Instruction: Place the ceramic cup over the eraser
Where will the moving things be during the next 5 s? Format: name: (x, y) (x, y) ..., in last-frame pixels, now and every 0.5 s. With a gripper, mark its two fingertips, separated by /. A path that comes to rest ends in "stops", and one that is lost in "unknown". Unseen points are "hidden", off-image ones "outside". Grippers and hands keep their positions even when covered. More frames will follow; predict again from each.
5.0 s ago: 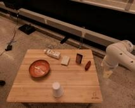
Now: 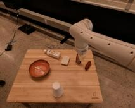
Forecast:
robot's right gripper: (80, 61)/(79, 58) (77, 63)/(75, 60) (73, 68)/(71, 65) (71, 71)/(69, 68) (67, 75)/(65, 72) (62, 76)/(60, 73) (64, 78)/(62, 75) (64, 81)/(61, 75) (65, 84)/(58, 73) (65, 88)/(55, 75) (63, 92)/(51, 79)

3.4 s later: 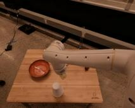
robot's right gripper: (64, 80)/(61, 76) (64, 83)/(58, 74) (65, 87)/(55, 74) (63, 91)/(51, 78) (61, 93)/(49, 81) (60, 93)/(48, 82) (60, 92)/(50, 82) (56, 88)/(54, 86) (57, 88)/(54, 85) (61, 91)/(51, 82) (61, 91)/(50, 81)

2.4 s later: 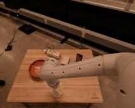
white ceramic cup: (57, 90) (58, 90) (58, 90) (58, 90) (58, 90) (58, 90) (58, 90) (58, 90) (59, 89) (59, 85) (62, 80)
robot's right gripper: (60, 93)/(48, 82) (60, 92)/(49, 82) (57, 89)/(53, 85) (56, 87)/(55, 86) (60, 91)/(51, 82) (61, 91)/(50, 81) (61, 91)/(50, 81) (59, 90)/(52, 83) (58, 87)/(56, 85) (58, 82)/(57, 82) (59, 77)/(59, 76)

